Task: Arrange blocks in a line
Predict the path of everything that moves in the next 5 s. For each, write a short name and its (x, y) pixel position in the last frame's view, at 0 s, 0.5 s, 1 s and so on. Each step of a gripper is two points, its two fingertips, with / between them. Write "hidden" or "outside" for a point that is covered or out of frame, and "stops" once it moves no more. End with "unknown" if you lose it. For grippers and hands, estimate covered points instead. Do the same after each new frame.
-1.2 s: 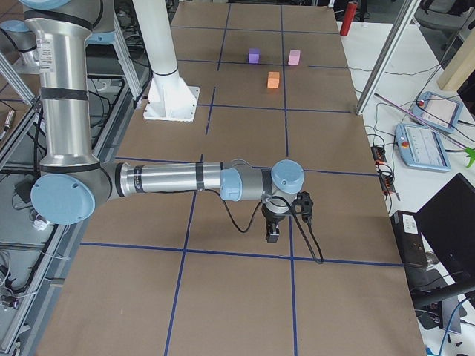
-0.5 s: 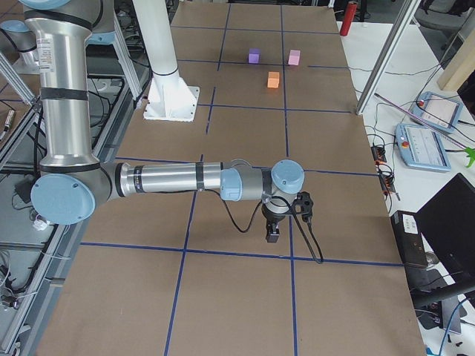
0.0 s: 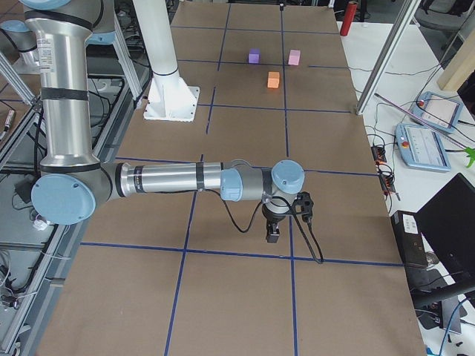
orange block: (273, 80) (273, 80) (273, 80) (273, 80) (273, 79) (273, 76) (273, 70) (276, 58) (278, 52) (276, 54) (275, 55)
right gripper: (281, 10)/(281, 7) (287, 49)/(286, 44) (284, 66)/(283, 61) (281, 79)/(279, 73) (278, 83)/(276, 77) (278, 80)/(276, 74) (278, 74)/(277, 68) (281, 63)/(280, 57) (282, 57)/(281, 51) (280, 59)/(279, 54) (284, 43)/(283, 38)

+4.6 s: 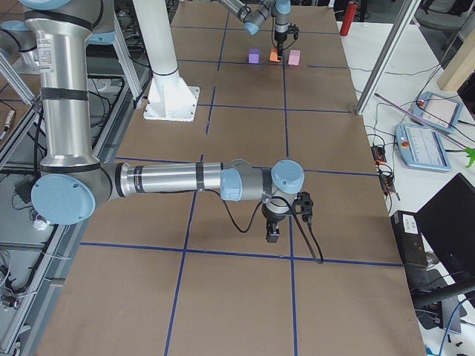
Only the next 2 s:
right gripper: (280, 59)/(279, 54) (285, 38)/(285, 33) (290, 19)/(289, 14) outside outside

